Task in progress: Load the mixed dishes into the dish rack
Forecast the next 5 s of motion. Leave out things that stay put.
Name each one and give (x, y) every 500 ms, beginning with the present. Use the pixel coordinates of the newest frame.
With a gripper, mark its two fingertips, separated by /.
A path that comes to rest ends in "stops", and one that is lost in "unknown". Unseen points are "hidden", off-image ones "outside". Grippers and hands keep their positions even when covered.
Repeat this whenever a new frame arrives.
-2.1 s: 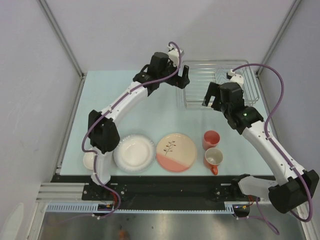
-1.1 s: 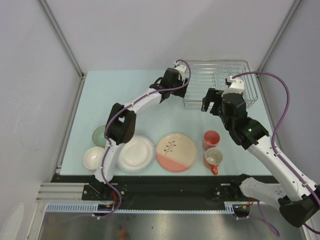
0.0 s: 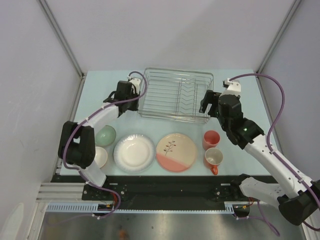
wire dish rack: (177, 94) (170, 100) (170, 104) (168, 106) (166, 109) stops
robot's left gripper: (135, 105)/(137, 105) (129, 110)/(130, 110) (127, 110)/(128, 110) (125, 116)/(130, 117) (125, 124)/(131, 125) (111, 104)/(125, 107) (91, 117)/(104, 119) (107, 133)/(118, 139) (107, 138)/(117, 143) (108, 134)/(116, 138) (110, 137)/(110, 137)
robot's right gripper: (202, 101)/(220, 104) (200, 107)/(218, 110) (201, 109)/(219, 112) (201, 102)/(216, 106) (189, 94)/(203, 98) (192, 90)/(207, 94) (194, 85)/(212, 87) (198, 94)/(215, 97) (200, 97)/(216, 100) (200, 99)/(216, 102) (201, 100)/(215, 103)

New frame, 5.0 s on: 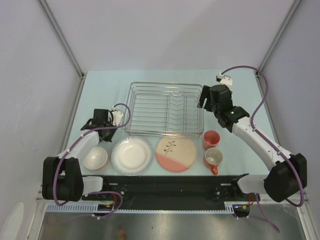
green bowl: hidden hidden (159, 85) (192, 90) (193, 93) (191, 98) (192, 101) stops
robot's left gripper: (110, 137)/(110, 137) (109, 100)/(109, 100) (168, 90)/(168, 90) (195, 87)/(195, 87) (195, 91)/(195, 91) (194, 96)/(195, 96) (193, 95)/(196, 92) (164, 80)/(175, 83) (109, 126)/(122, 140) (102, 146)/(112, 161) (101, 151)/(110, 165)
robot's right gripper: (201, 100)/(215, 103) (204, 100)/(217, 103) (213, 101)/(227, 104) (213, 104)/(227, 107) (211, 107)/(224, 110) (207, 107)/(220, 109) (207, 107)/(221, 110) (208, 107)/(227, 111) (211, 113)/(229, 119) (214, 113)/(231, 119) (216, 113)/(233, 120)

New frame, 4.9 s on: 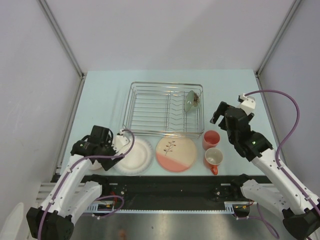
orange bowl with white inside: (95, 158) (95, 158) (95, 156) (94, 149) hidden (181, 96) (192, 115) (196, 112) (192, 121) stops
robot's left gripper: (101, 151)/(111, 164) (99, 154)/(107, 165) (100, 162)/(103, 166) (101, 157)/(101, 157) (127, 92)/(127, 92) (184, 100)/(184, 100) (196, 117)/(196, 117) (200, 112)/(200, 112) (197, 121)/(197, 121) (195, 125)/(197, 124) (191, 128)/(198, 125)
robot's right gripper: (215, 113)/(233, 120) (216, 113)/(233, 120) (216, 114)/(233, 120) (216, 114)/(233, 120) (217, 113)/(233, 120) (223, 115)/(239, 122) (223, 117)/(239, 123) (224, 119)/(241, 125) stops

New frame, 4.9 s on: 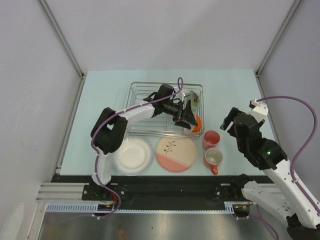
wire dish rack: (165, 109) (165, 109) (165, 109) (165, 109) (165, 109) (165, 109) (165, 108) (164, 108) (154, 107) stops
green bowl: (192, 101) (192, 101) (192, 101) (192, 101) (192, 101) (192, 101) (192, 101) (191, 100) (181, 99) stops
orange bowl with white inside: (193, 123) (193, 123) (193, 123) (193, 123) (193, 123) (193, 123) (193, 123) (191, 122) (183, 120) stops
white plate: (132, 155) (132, 155) (132, 155) (132, 155) (132, 155) (132, 155) (131, 158) (128, 160) (121, 161) (121, 158) (116, 150)
robot's left gripper: (191, 128)/(198, 126) (177, 116)/(183, 123) (115, 117)/(124, 130) (107, 135)/(113, 144) (115, 139)/(118, 146) (119, 142)/(120, 148) (122, 146)/(123, 151) (123, 151)/(123, 152) (113, 152)/(113, 153) (113, 147)/(114, 148) (107, 141)/(108, 142)
robot's right gripper: (226, 119)/(242, 125) (224, 118)/(240, 124) (195, 126)/(210, 127) (196, 125)/(211, 126) (194, 123)/(210, 124) (192, 122)/(207, 122) (194, 122)/(209, 122) (197, 123)/(212, 124) stops

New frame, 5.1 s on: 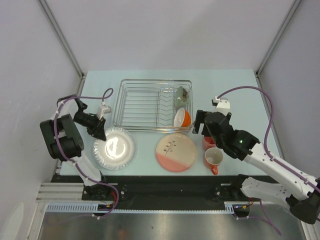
white plate: (114, 149) (119, 141) (133, 116) (149, 91) (162, 76) (165, 76) (166, 79) (167, 82) (167, 85) (168, 87) (170, 89)
robot's left gripper: (105, 139)/(106, 140) (114, 128)/(114, 129) (129, 103)/(130, 104) (144, 78)/(144, 79) (154, 61)/(154, 62) (160, 66)/(160, 67) (161, 67)/(161, 68) (162, 72)/(162, 73) (162, 77)/(162, 78) (165, 84)/(165, 85) (169, 85)/(169, 92)
robot's right gripper: (195, 123)/(213, 124) (197, 123)/(215, 124) (201, 124)/(218, 126) (203, 127)/(219, 129) (203, 128)/(219, 130) (203, 128)/(219, 130) (203, 129)/(219, 131) stops

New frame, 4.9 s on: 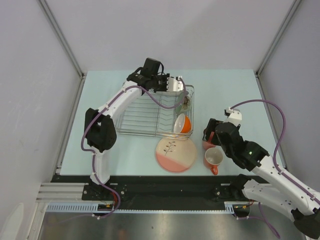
wire dish rack: (155, 109) (155, 109) (155, 109) (155, 109) (155, 108) (158, 105) (159, 103) stops
green bowl: (183, 103) (183, 103) (183, 102) (183, 102) (183, 102) (184, 98) (185, 95) stops
orange bowl with white inside: (182, 124) (182, 124) (183, 124) (183, 123) (183, 123) (185, 118) (186, 115) stops
white plate: (170, 89) (170, 89) (169, 89) (169, 89) (169, 89) (170, 85) stops
robot's left gripper: (168, 85)/(168, 87) (172, 84)/(172, 100) (149, 70)/(156, 87) (118, 110)/(127, 122) (115, 116)/(124, 127) (126, 115)/(134, 124) (128, 114)/(135, 123) (122, 106)/(130, 118) (123, 110)/(131, 120) stops
robot's right gripper: (205, 131)/(221, 133) (204, 131)/(221, 134) (198, 128)/(214, 130) (182, 133)/(196, 132) (171, 137)/(181, 134) (178, 129)/(189, 128) (177, 130)/(189, 128) (179, 154)/(191, 150) (182, 152)/(196, 148) (184, 151)/(197, 148) (181, 153)/(194, 150)

